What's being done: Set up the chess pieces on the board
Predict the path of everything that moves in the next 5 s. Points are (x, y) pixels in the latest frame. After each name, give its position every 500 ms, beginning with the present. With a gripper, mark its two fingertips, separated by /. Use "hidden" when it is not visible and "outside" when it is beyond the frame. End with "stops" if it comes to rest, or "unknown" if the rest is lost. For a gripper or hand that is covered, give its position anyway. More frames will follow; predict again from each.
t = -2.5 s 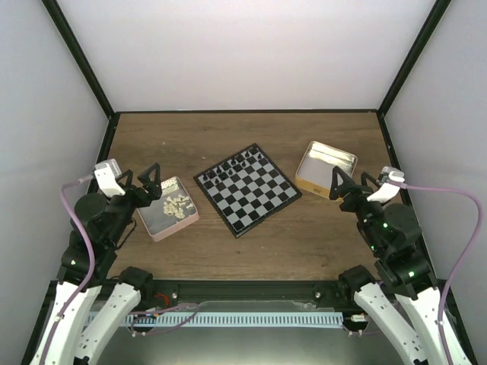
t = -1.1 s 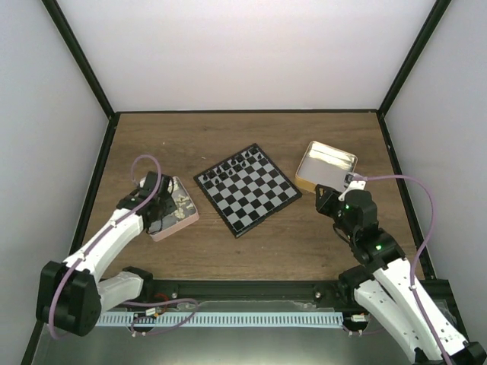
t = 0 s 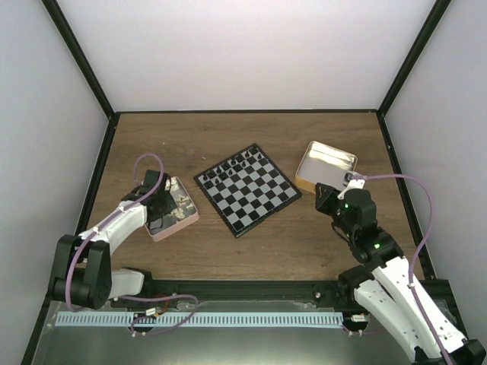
left gripper: (175, 201)/(174, 205) (170, 194)/(169, 198) (214, 181)/(213, 185) (245, 198)/(243, 202) (253, 206)/(250, 209) (254, 207)/(252, 210) (257, 208)/(254, 211) (257, 209)/(254, 212) (258, 214)/(255, 216) stops

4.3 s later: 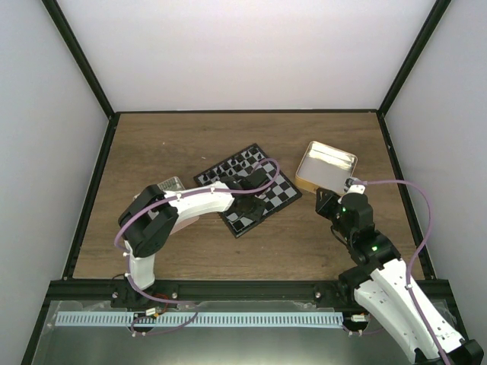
left gripper: (258, 214)/(255, 216) (257, 214)/(253, 217) (259, 211)/(254, 214) (208, 181)/(206, 187) (182, 196)/(180, 201) (172, 199)/(170, 204) (172, 198)/(169, 202) (177, 189)/(175, 193) (211, 200)/(210, 204) (234, 218)/(231, 221) (239, 223)/(236, 226)
right gripper: (317, 188)/(331, 191) (317, 188)/(331, 191) (317, 188)/(331, 191) (313, 189)/(326, 190) (306, 189)/(318, 189) stops

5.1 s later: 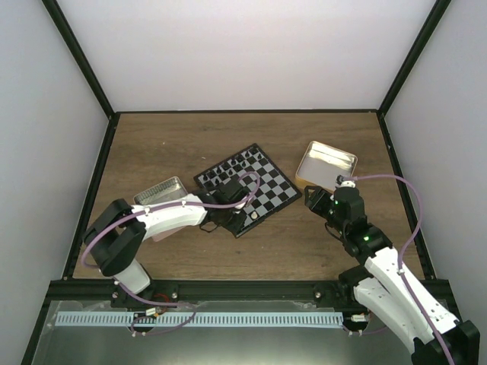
white chess piece: hidden hidden (180, 205) hidden hidden (181, 205) (197, 195) (227, 205) (249, 205) hidden hidden
left gripper: (240, 224)/(236, 227) (242, 224)/(237, 227) (194, 191)/(192, 196) (181, 200)/(178, 205) (181, 202)/(179, 207) (181, 201)/(178, 204) (196, 193)/(195, 196) (226, 202)/(225, 206) (251, 202)/(249, 206) (270, 202)/(267, 205) (276, 198)/(273, 201)

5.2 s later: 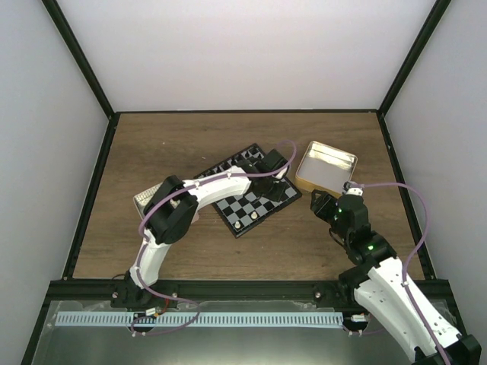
left gripper: (279, 197)/(276, 199) (278, 198)/(275, 201) (278, 199)/(275, 202) (277, 199)/(273, 202) (276, 200)/(271, 203) (276, 201)/(272, 205) (278, 200)/(273, 203) (245, 190)/(242, 195) (197, 194)/(195, 199) (176, 205)/(173, 210) (177, 207)/(174, 211)

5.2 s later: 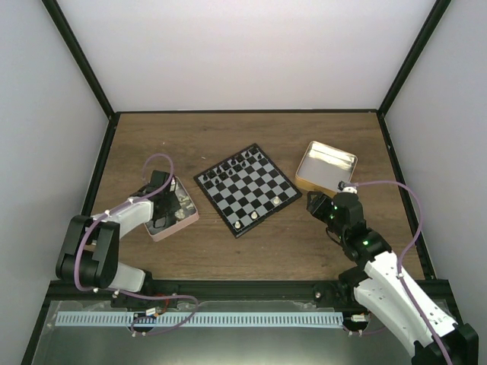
white chess piece: hidden hidden (234, 189) (240, 195) hidden (251, 192) (264, 191) hidden hidden hidden hidden
left gripper: (177, 208)/(174, 211) (189, 201)/(188, 204) (221, 192)/(222, 195) (239, 194)/(240, 198) (244, 198)/(244, 202) (240, 192)/(241, 200) (225, 179)/(225, 191) (220, 179)/(220, 191) (216, 181)/(216, 192) stops
right gripper: (308, 192)/(321, 192) (296, 190)/(307, 189) (269, 186)/(275, 183) (250, 191)/(254, 187) (243, 196)/(246, 192) (249, 194)/(250, 191) (265, 192)/(266, 189) (266, 199)/(268, 195) (266, 206)/(269, 203) stops

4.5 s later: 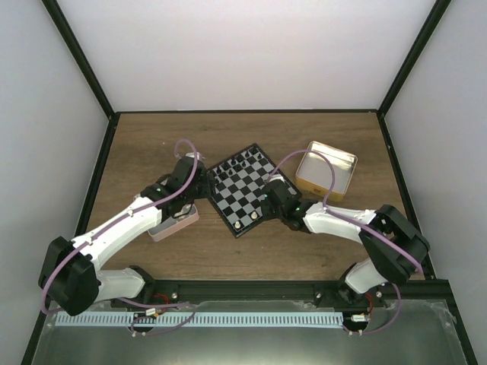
left gripper: (216, 181)/(215, 192) (214, 180)/(213, 192) (192, 193)/(189, 201) (182, 207)/(178, 213) (182, 209)/(179, 212) (194, 196)/(191, 199) (222, 179)/(221, 183) (279, 185)/(276, 189) (294, 190)/(291, 193) stops
right gripper: (267, 207)/(270, 204) (266, 207)/(271, 203) (263, 203)/(266, 195) (262, 204)/(264, 195) (262, 204)/(264, 195) (271, 201)/(274, 191) (289, 195)/(294, 184) (310, 186)/(321, 188) (319, 186)/(331, 192) stops

